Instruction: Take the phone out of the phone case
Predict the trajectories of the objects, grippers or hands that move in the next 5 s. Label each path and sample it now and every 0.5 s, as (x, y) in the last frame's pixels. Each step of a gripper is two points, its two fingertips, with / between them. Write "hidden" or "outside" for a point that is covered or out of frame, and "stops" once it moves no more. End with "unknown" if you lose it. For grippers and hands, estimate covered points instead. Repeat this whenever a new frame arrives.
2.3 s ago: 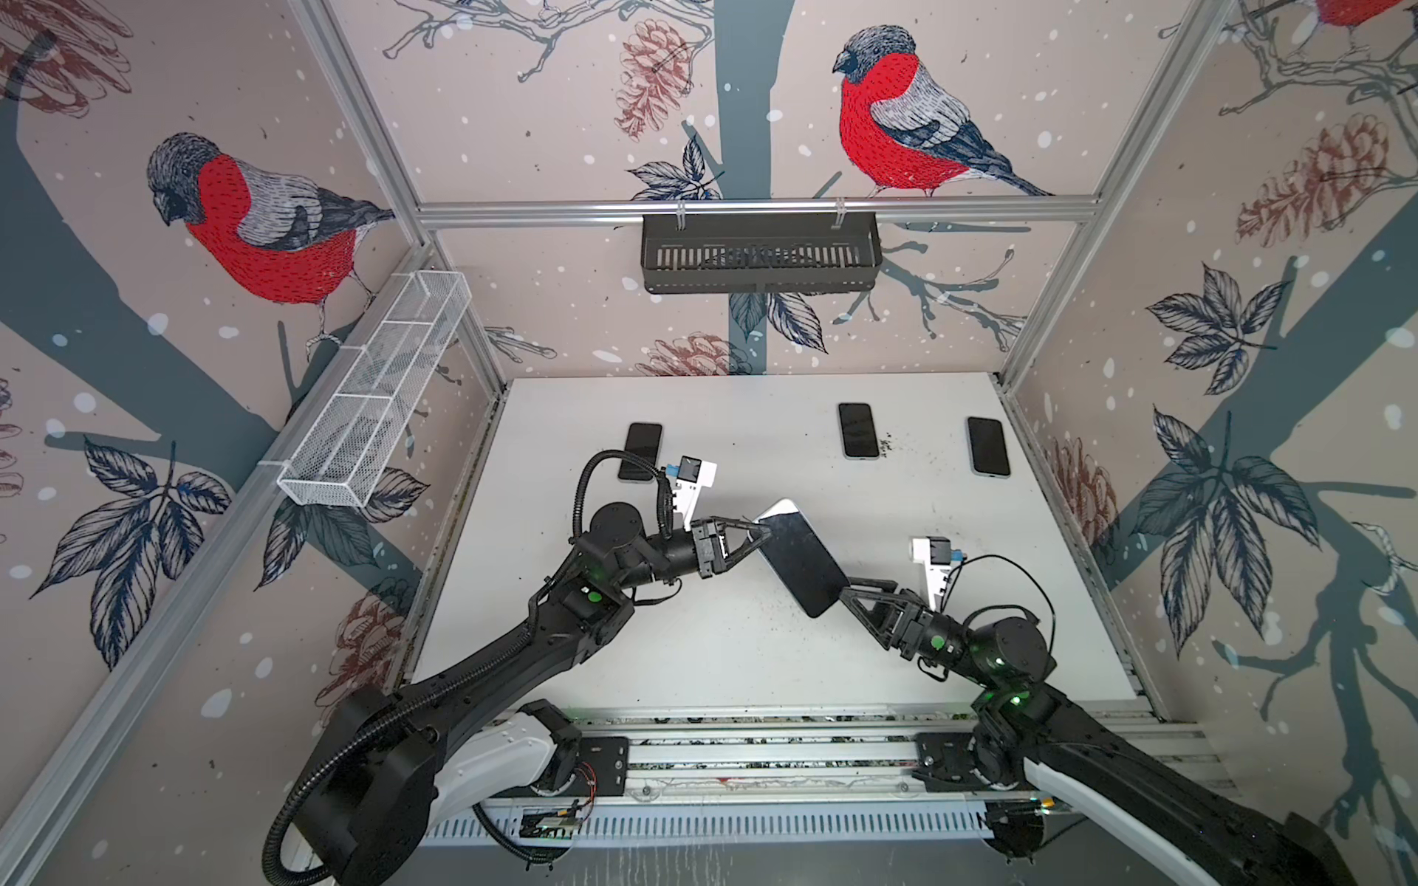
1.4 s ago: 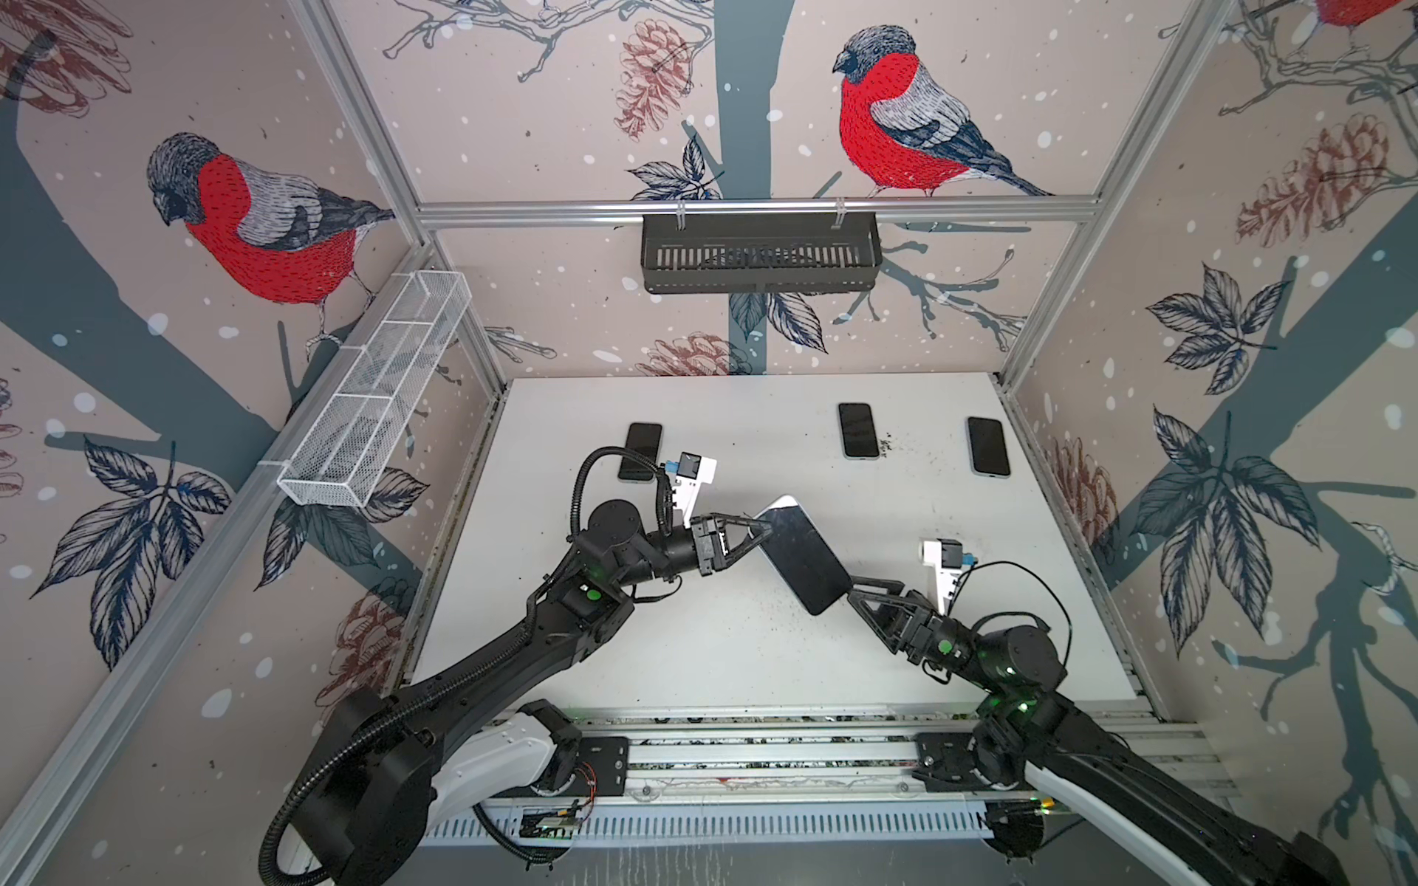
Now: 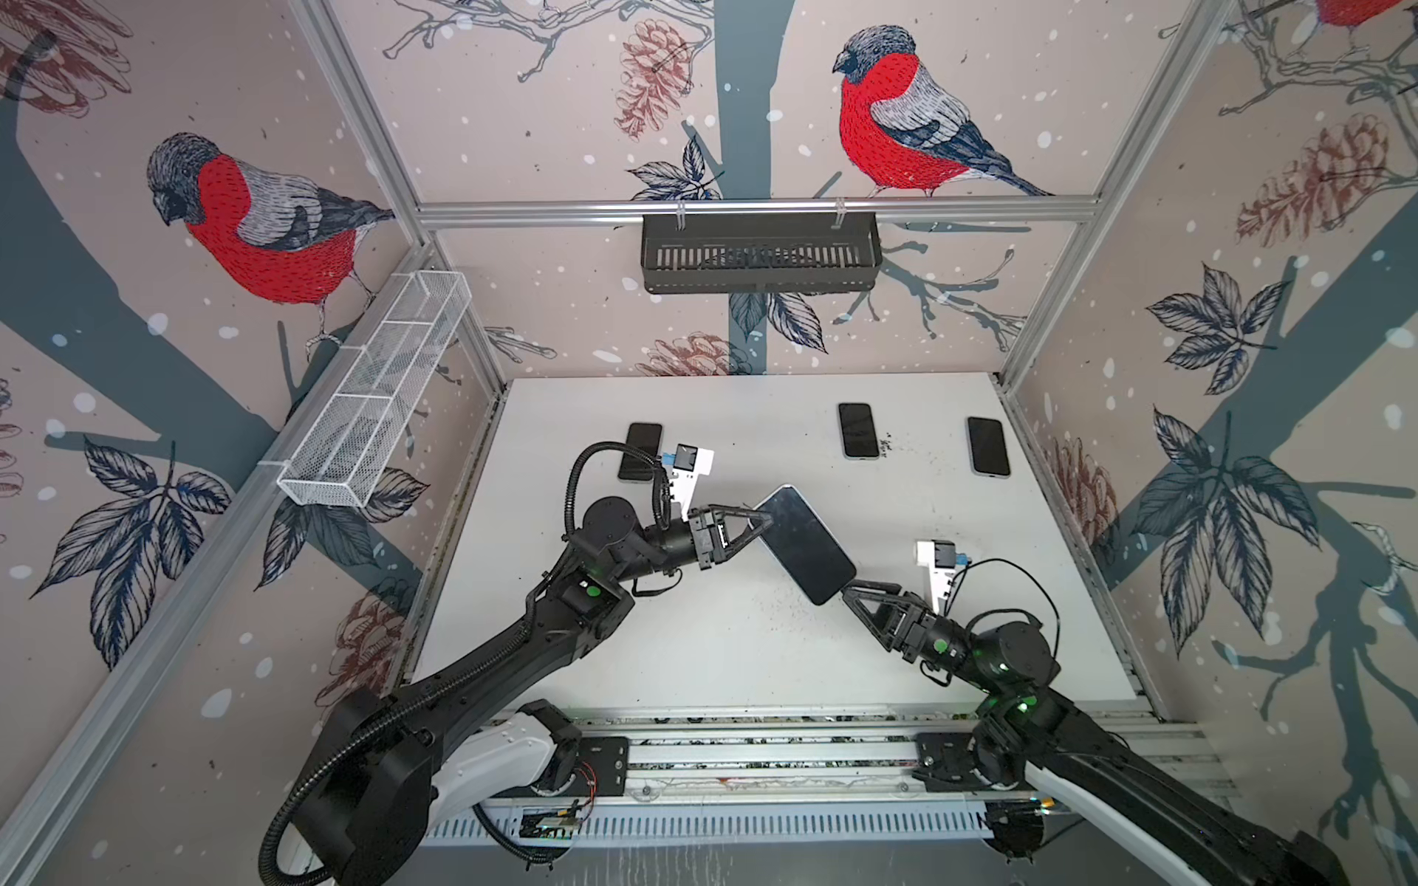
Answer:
black phone: (804, 545) (791, 518) (778, 490) (764, 463) (763, 469) (762, 477) (770, 487) (785, 509) (804, 530) hidden hidden
light blue phone case: (804, 545) (791, 518) (778, 490) (764, 463) (763, 469) (762, 477) (770, 487) (785, 509) (804, 532) hidden hidden
robot's left gripper: (771, 517)/(772, 517) (775, 521)/(776, 522) (739, 451)/(739, 449) (725, 443)/(723, 442) (724, 451)/(722, 449) (723, 456)/(721, 455) (732, 468)/(730, 467) (763, 484)/(767, 472) (749, 495)/(778, 486) (809, 535)/(848, 568) (821, 545)/(852, 575)
robot's right gripper: (845, 593)/(842, 583) (846, 590)/(843, 581) (832, 560)/(835, 554) (813, 523)/(810, 517) (801, 518)/(798, 512) (798, 502)/(796, 498) (798, 510)/(797, 508) (810, 534)/(810, 534) (829, 549)/(829, 550) (839, 555)/(840, 557) (841, 557)/(841, 558)

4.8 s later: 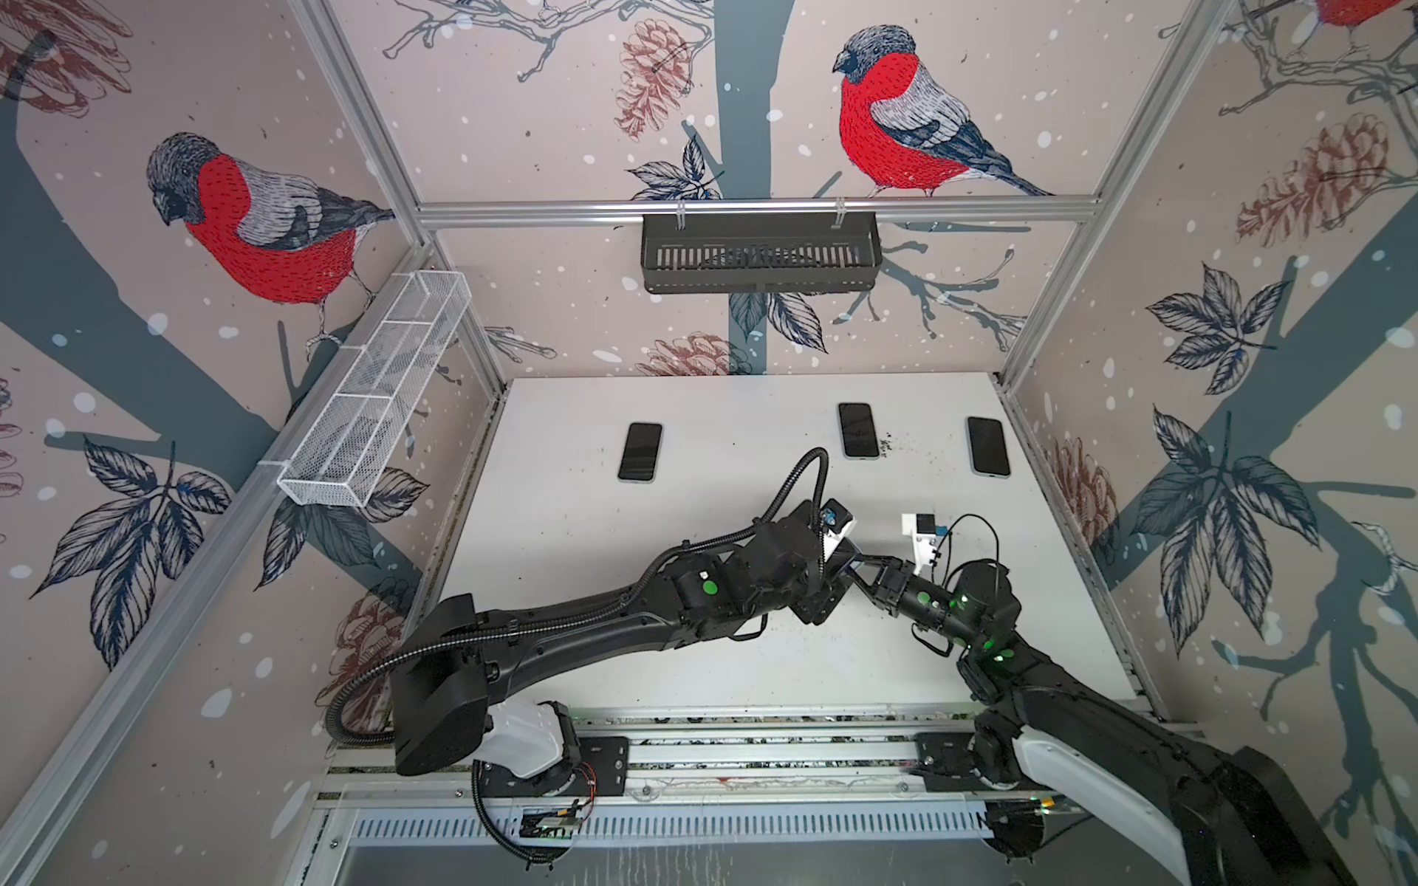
black phone: hidden hidden hidden (771, 567) (753, 582) (742, 596) stops
light blue phone case: hidden hidden hidden (844, 544) (847, 558) (830, 581) (812, 582) (818, 581) (818, 583) (818, 583) (798, 578)
robot's left gripper: (816, 547)/(850, 580) (826, 549)/(844, 566) (827, 558)/(829, 560) (783, 548)/(787, 552) (750, 595)/(752, 600) (741, 603)/(741, 607) (732, 585)/(743, 634) (742, 588)/(760, 642) (717, 559)/(776, 590) (692, 599)/(746, 615) (691, 608)/(742, 624)
robot's right gripper: (840, 557)/(840, 559) (844, 560)/(844, 561) (847, 568)/(847, 569) (864, 574)/(865, 576) (862, 579)/(863, 582) (843, 598)/(845, 602) (816, 578)/(829, 616) (849, 581)/(867, 615) (826, 576)/(867, 587) (827, 582)/(849, 580) (821, 577)/(826, 577)

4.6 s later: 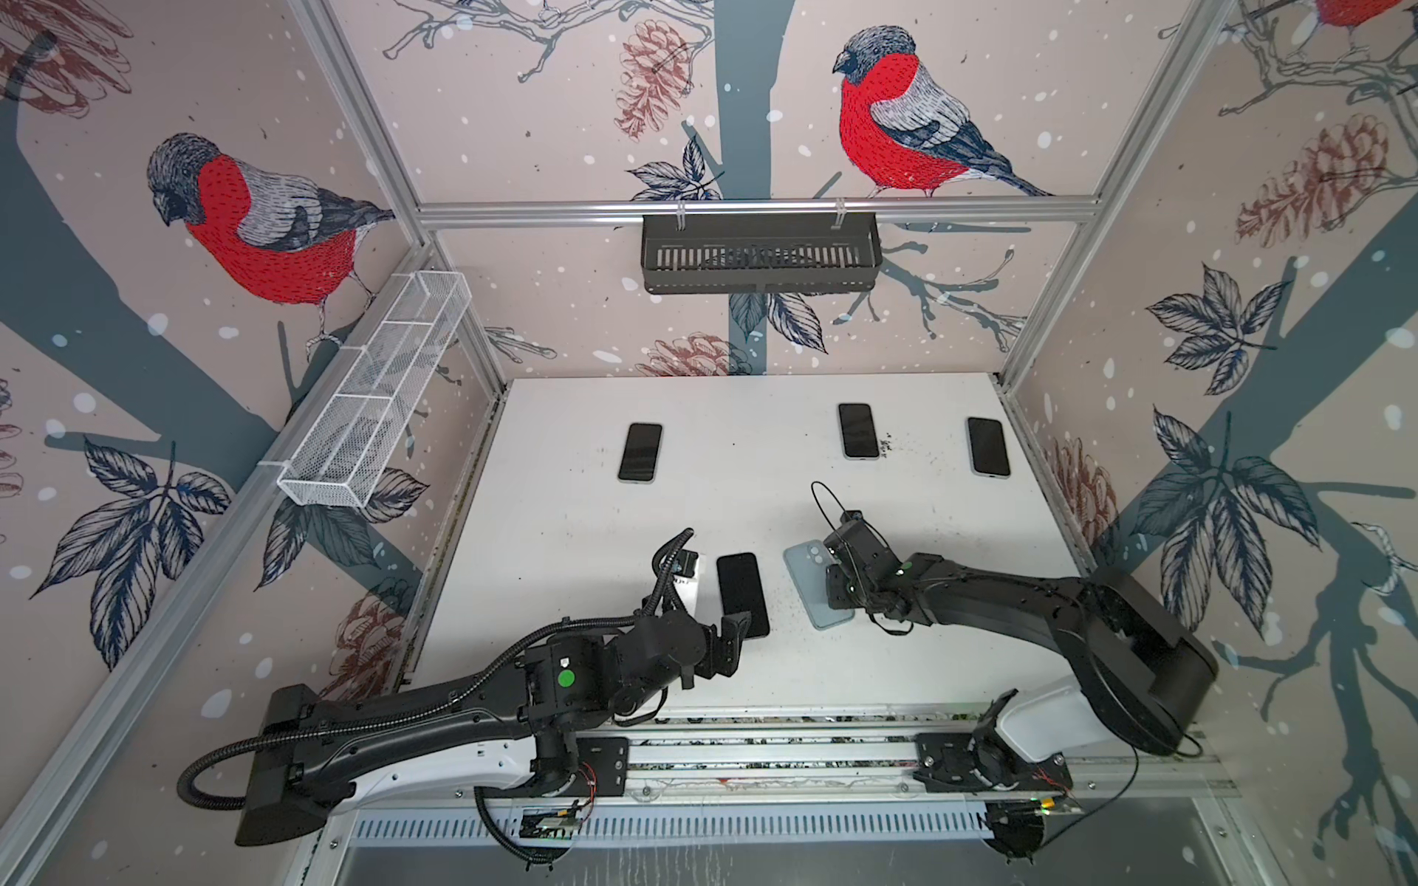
light blue phone case: (818, 583) (793, 577) (775, 581) stops
black phone in pale case: (857, 430) (857, 430) (857, 430) (857, 430) (857, 430) (857, 430) (857, 430) (857, 430) (857, 430) (860, 437) (854, 460)
robot's left gripper: (694, 600)/(748, 616) (689, 608)/(740, 624) (689, 609)/(738, 623) (699, 602)/(753, 617) (681, 523)/(734, 524) (689, 494)/(741, 501) (680, 486)/(734, 500) (673, 487)/(727, 502) (670, 486)/(724, 500) (668, 486)/(721, 497) (682, 496)/(731, 505)
robot's right gripper: (830, 583)/(850, 582) (813, 577)/(818, 576) (792, 588)/(797, 589) (779, 588)/(821, 592) (853, 499)/(909, 506) (878, 450)/(932, 455) (847, 439)/(895, 438) (834, 441)/(878, 439) (838, 437)/(878, 436) (842, 444)/(876, 443) (838, 469)/(872, 469)

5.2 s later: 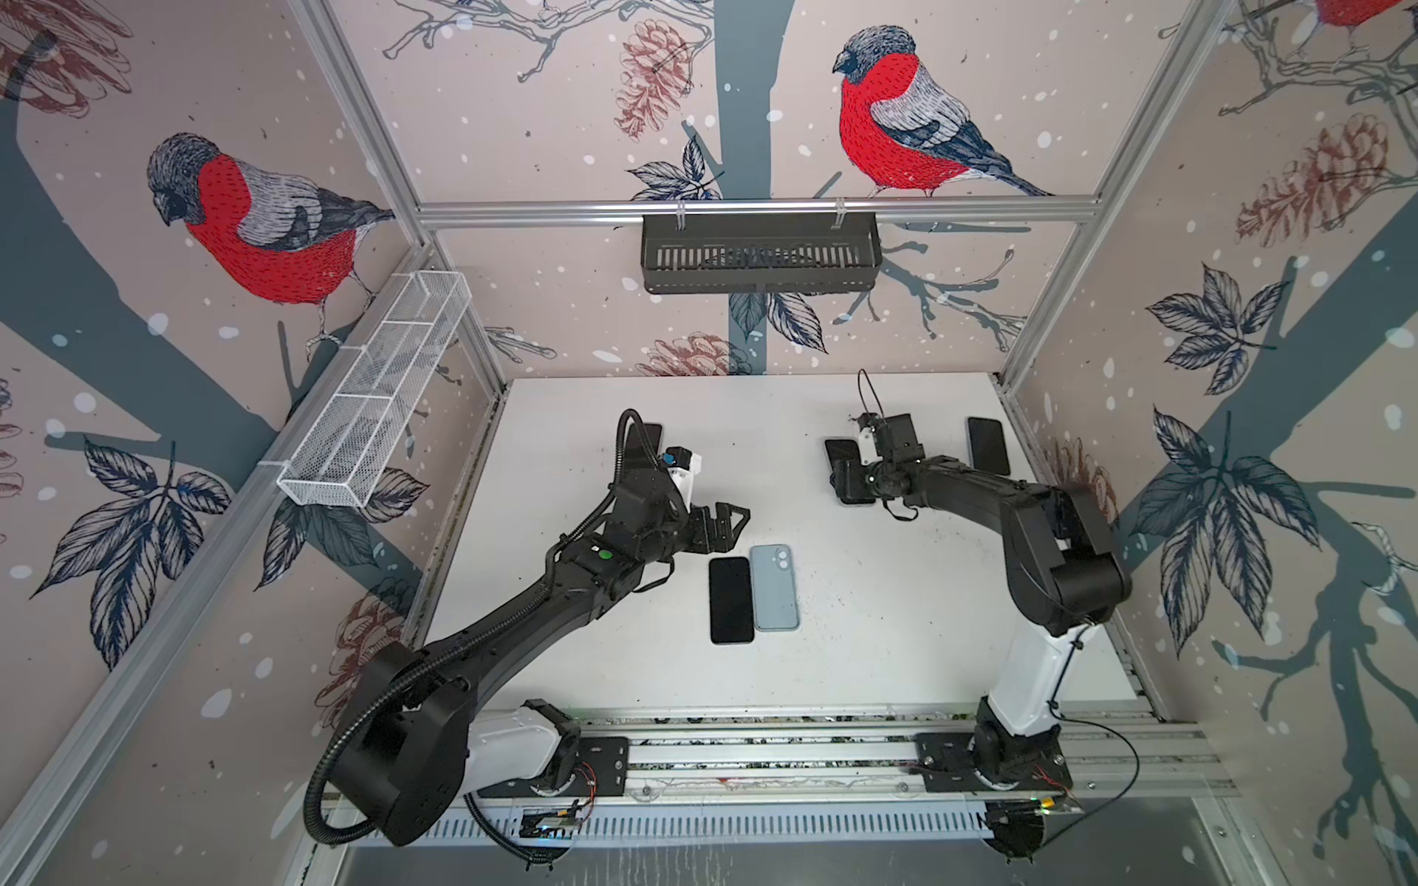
black phone in pale case: (849, 470) (806, 496) (799, 513) (792, 530) (787, 526) (783, 516) (782, 517) (786, 520) (788, 522) (789, 521) (789, 510)
robot's left gripper: (706, 512)/(749, 514) (756, 508)/(789, 502) (757, 512)/(779, 503) (779, 511)/(784, 509) (772, 506)/(776, 504) (753, 485)/(755, 483) (754, 494)/(754, 493) (758, 496)/(758, 494) (761, 497)/(761, 495) (760, 495)/(761, 494) (766, 487)/(766, 485)
robot's right gripper: (831, 480)/(865, 479) (794, 515)/(828, 504) (782, 543)/(815, 527) (781, 558)/(813, 540) (790, 568)/(831, 546) (810, 586)/(830, 567) (820, 589)/(818, 571) (813, 581)/(811, 570) (810, 574)/(809, 568) stops

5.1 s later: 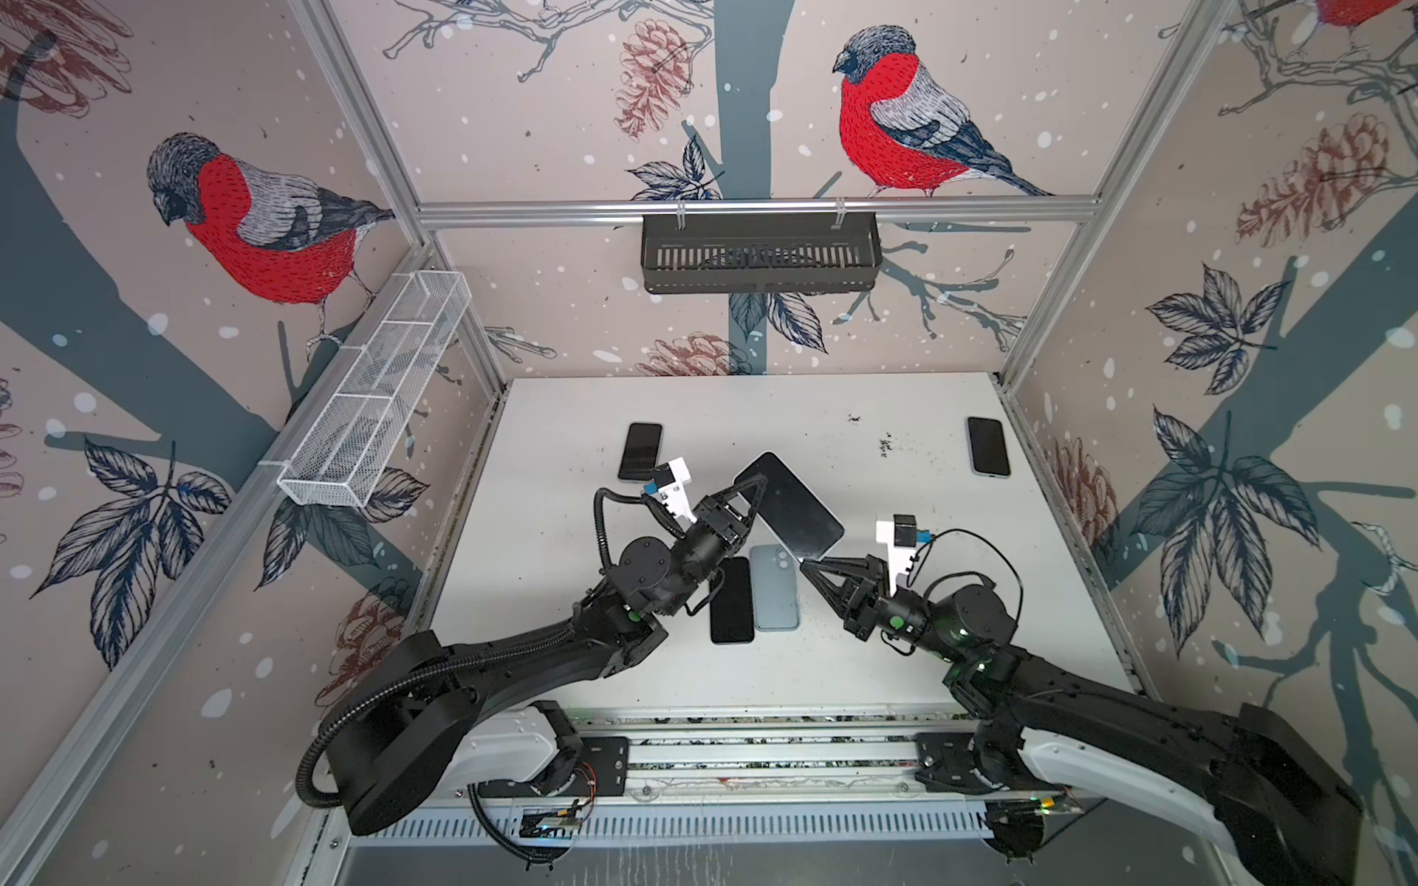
black phone in pale case: (789, 507) (799, 521) (785, 521) (767, 523) (767, 534) (763, 550) (768, 555) (770, 560) stops
robot's left gripper: (766, 482)/(767, 480) (779, 485)/(781, 483) (760, 479)/(762, 477) (762, 484)/(765, 484) (777, 495)/(780, 498) (776, 516)/(778, 520) (781, 520)/(782, 525) (785, 526)/(786, 531) (787, 527)/(789, 532) (789, 533)/(790, 538) (807, 538)/(808, 543)
robot's right gripper: (801, 565)/(802, 562) (797, 564)/(798, 562) (835, 567)/(871, 541) (838, 570)/(877, 535) (799, 598)/(831, 543) (775, 614)/(792, 558) (784, 636)/(793, 579) (776, 629)/(780, 587) (777, 623)/(779, 596) (778, 619)/(778, 608) (777, 624)/(777, 614)

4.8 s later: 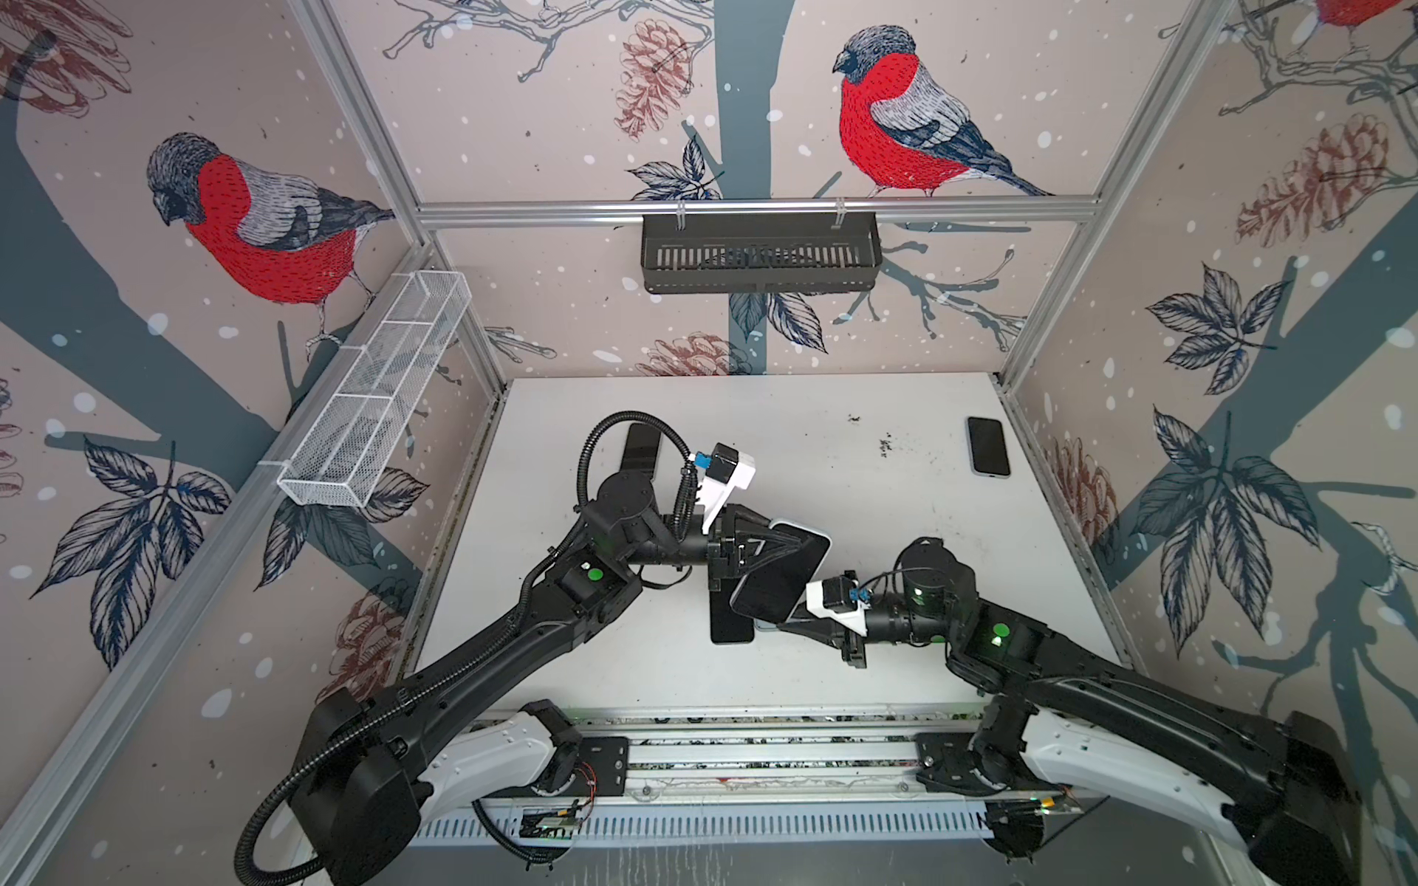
black phone in pale case: (780, 571) (774, 557) (769, 543) (767, 527) (767, 527) (770, 531) (774, 536) (778, 543) (786, 550) (807, 553) (825, 558)
robot's left gripper: (799, 538)/(800, 543) (811, 533)/(811, 537) (776, 495)/(777, 496) (761, 480)/(762, 479) (762, 480)/(762, 479) (767, 483)/(768, 482) (771, 490)/(771, 489) (775, 499)/(776, 498) (781, 511)/(784, 506) (769, 520)/(784, 510) (794, 525)/(837, 542)
robot's right gripper: (779, 627)/(778, 616) (778, 602)/(780, 584) (823, 553)/(857, 523) (805, 594)/(816, 571) (796, 603)/(801, 579) (792, 592)/(800, 572) (798, 577)/(804, 563) (799, 584)/(799, 582) (804, 589)/(805, 588) (827, 585)/(828, 586) (846, 587)/(848, 589)

